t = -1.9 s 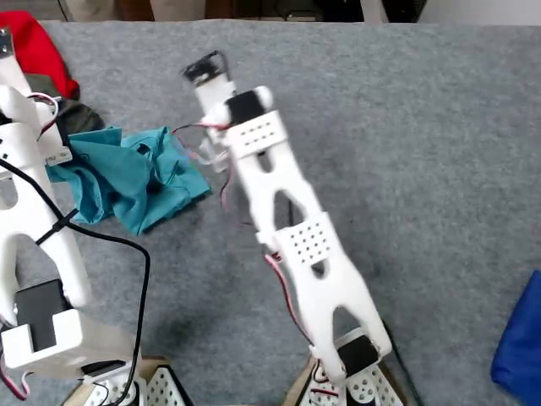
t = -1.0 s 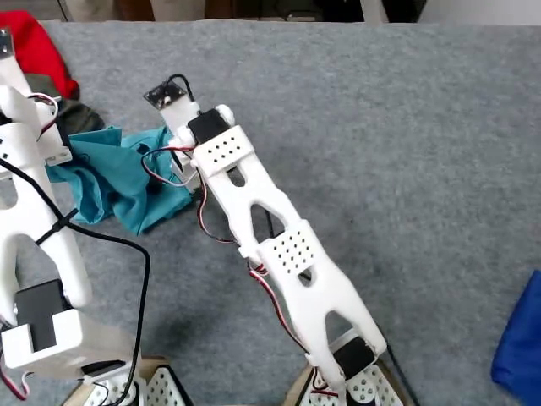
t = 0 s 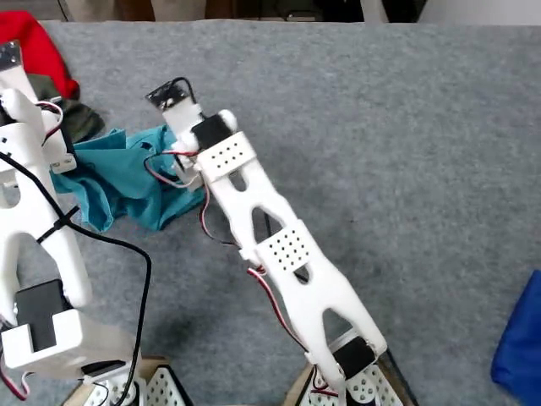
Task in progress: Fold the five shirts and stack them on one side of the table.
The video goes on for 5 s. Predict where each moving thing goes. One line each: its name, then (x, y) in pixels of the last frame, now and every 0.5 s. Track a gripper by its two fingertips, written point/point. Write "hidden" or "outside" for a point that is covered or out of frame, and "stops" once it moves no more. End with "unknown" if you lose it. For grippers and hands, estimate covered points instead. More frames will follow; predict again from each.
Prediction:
teal shirt: (129, 177) (178, 171) (205, 187) (216, 200) (227, 211) (218, 221) (210, 232) (210, 233) (211, 233) (210, 233) (211, 228)
left gripper: (72, 174)/(76, 173) (78, 186)/(82, 184) (97, 203)/(101, 201) (112, 228)/(116, 226) (114, 232)/(118, 228) (101, 249)/(115, 246) (89, 266)/(112, 264) (140, 297)/(163, 305) (152, 320)/(178, 329) (153, 317)/(164, 321) (147, 287)/(152, 289)
right gripper: (196, 189)/(200, 187) (276, 157)/(280, 155) (311, 188)/(316, 186) (312, 188)/(317, 185) (303, 182)/(320, 169) (305, 178)/(323, 164) (306, 175)/(326, 159) (328, 163)/(347, 148) (338, 153)/(356, 139) stops

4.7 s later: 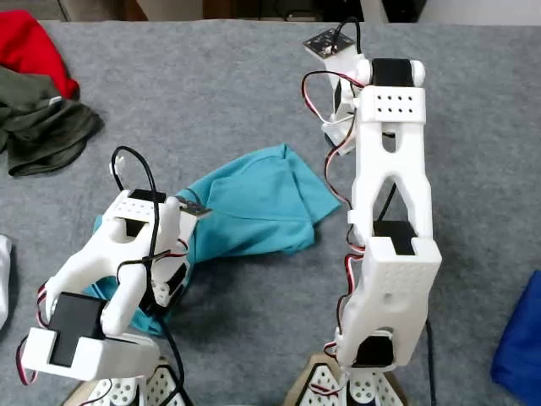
teal shirt: (210, 233) (212, 225) (215, 217) (214, 217) (214, 217) (214, 217) (214, 217) (214, 217) (214, 217) (212, 200) (210, 179)
left gripper: (153, 316)/(158, 317) (142, 268)/(148, 270) (132, 221)/(137, 222) (117, 220)/(122, 221) (111, 219)/(116, 220) (111, 219)/(116, 220) (111, 219)/(116, 220) (111, 219)/(116, 220) (111, 219)/(116, 220) (106, 197)/(111, 197) (101, 170)/(106, 169)
right gripper: (338, 153)/(356, 139) (338, 148)/(356, 135) (337, 144)/(357, 131) (277, 156)/(297, 143) (263, 159)/(282, 146) (275, 157)/(295, 145) (274, 162)/(293, 150) (272, 167)/(292, 155) (274, 172)/(282, 167) (283, 147)/(289, 144) (294, 115)/(299, 112)

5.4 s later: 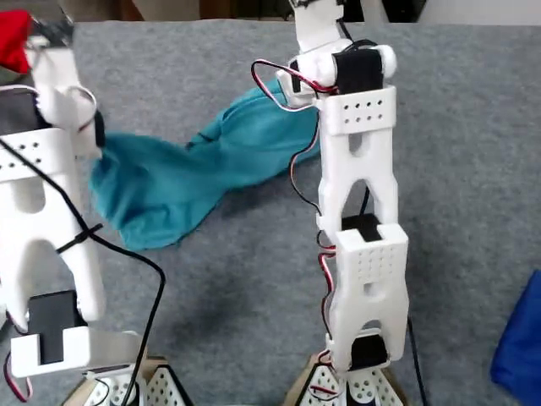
teal shirt: (208, 162) (198, 165) (188, 168) (180, 171) (180, 171) (180, 171) (180, 171) (180, 171) (180, 170) (183, 168) (184, 167)
left gripper: (96, 149)/(101, 146) (88, 142)/(93, 139) (80, 135)/(85, 132) (74, 129)/(79, 126) (74, 129)/(79, 126) (74, 129)/(79, 126) (74, 129)/(79, 126) (74, 129)/(79, 126) (74, 131)/(79, 127) (77, 133)/(82, 130) (78, 134)/(83, 131)
right gripper: (303, 89)/(308, 86) (286, 120)/(294, 114) (270, 150)/(281, 142) (258, 175)/(272, 164) (263, 172)/(279, 160) (263, 169)/(281, 156) (258, 163)/(275, 151) (256, 164)/(269, 155) (257, 166)/(263, 162) (262, 157)/(272, 151) (262, 156)/(277, 146)

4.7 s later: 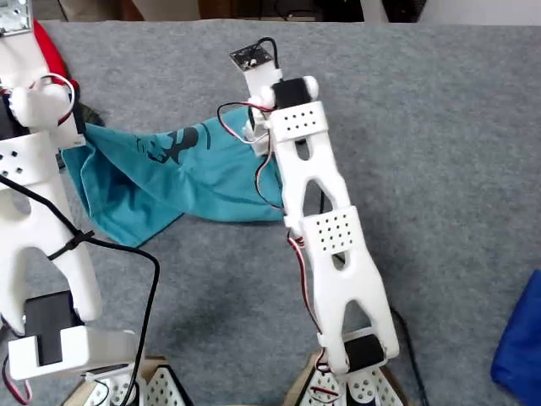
teal shirt: (184, 167) (184, 167) (184, 167) (184, 167) (184, 167) (184, 159) (192, 128) (229, 109) (266, 118) (279, 127) (240, 133)
left gripper: (78, 134)/(83, 131) (78, 134)/(83, 131) (78, 134)/(83, 131) (78, 134)/(83, 131) (78, 134)/(83, 131) (77, 131)/(82, 128) (61, 94)/(66, 90) (20, 61)/(25, 57) (3, 61)/(7, 57) (20, 78)/(25, 74) (65, 78)/(71, 75)
right gripper: (265, 155)/(278, 146) (259, 157)/(276, 146) (258, 159)/(274, 148) (262, 161)/(271, 155) (262, 155)/(268, 152) (275, 115)/(280, 112) (337, 42)/(344, 38) (422, 3)/(436, 2) outside outside outside

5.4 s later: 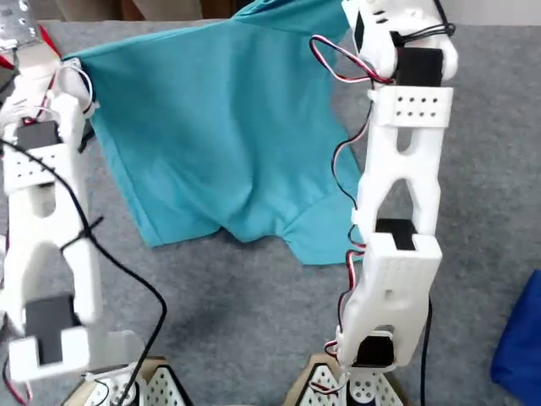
teal shirt: (234, 135) (236, 154) (239, 161) (240, 163) (245, 167) (250, 171) stops
left gripper: (77, 66)/(82, 63) (89, 36)/(94, 35) (107, 70)/(112, 68) (114, 123)/(119, 122) (118, 159)/(123, 158) (117, 171)/(122, 170) (117, 185)/(122, 185) (119, 191)/(124, 191) stops
right gripper: outside outside (292, 91)/(318, 85) (290, 141)/(310, 134) (303, 190)/(315, 185) (325, 187)/(341, 179) (307, 155)/(331, 146) (267, 138)/(292, 128) (224, 132)/(249, 121) (207, 133)/(227, 124) (207, 138)/(219, 133)

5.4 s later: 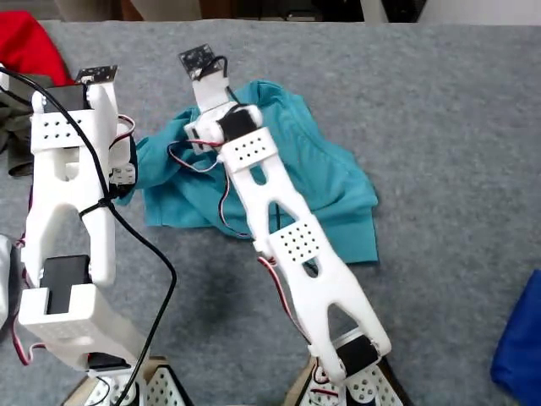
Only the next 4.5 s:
teal shirt: (250, 173) (250, 171) (250, 168) (244, 167) (244, 172) (239, 155) (233, 132) (239, 125) (247, 122) (256, 119)
left gripper: (121, 192)/(126, 191) (121, 192)/(126, 191) (114, 193)/(119, 191) (84, 195)/(89, 192) (81, 197)/(86, 194) (70, 150)/(76, 147) (58, 91)/(63, 87) (63, 68)/(68, 64) (71, 55)/(76, 51) (79, 41)/(85, 37)
right gripper: (206, 142)/(212, 140) (226, 127)/(231, 126) (250, 99)/(255, 98) (268, 86)/(273, 85) (288, 129)/(293, 128) (312, 84)/(317, 82) (336, 16)/(342, 14) outside outside outside

